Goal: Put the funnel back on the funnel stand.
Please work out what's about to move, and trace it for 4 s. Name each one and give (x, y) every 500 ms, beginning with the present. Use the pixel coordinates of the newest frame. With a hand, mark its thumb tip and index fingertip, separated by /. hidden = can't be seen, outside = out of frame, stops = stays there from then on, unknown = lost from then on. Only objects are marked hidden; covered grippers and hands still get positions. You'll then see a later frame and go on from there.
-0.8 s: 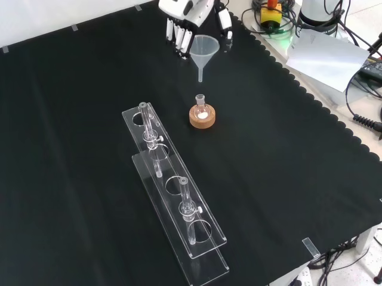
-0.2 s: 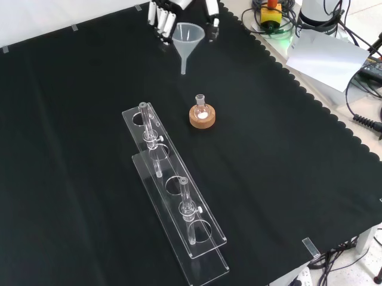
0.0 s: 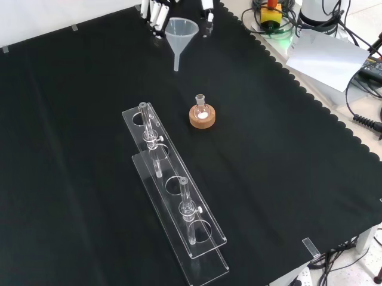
translucent plastic funnel: (180, 36) (160, 41) (150, 70) (150, 79) (145, 85) (139, 89) (136, 96) (135, 104) (139, 109)
five-fingered robot hand: (206, 35)/(158, 44) (187, 41)/(137, 49) (177, 69)/(127, 82) (177, 78)/(127, 92) (171, 84)/(123, 98) (165, 87)/(117, 102) (161, 92)/(112, 108) (161, 92)/(111, 108) (170, 83)/(118, 98)

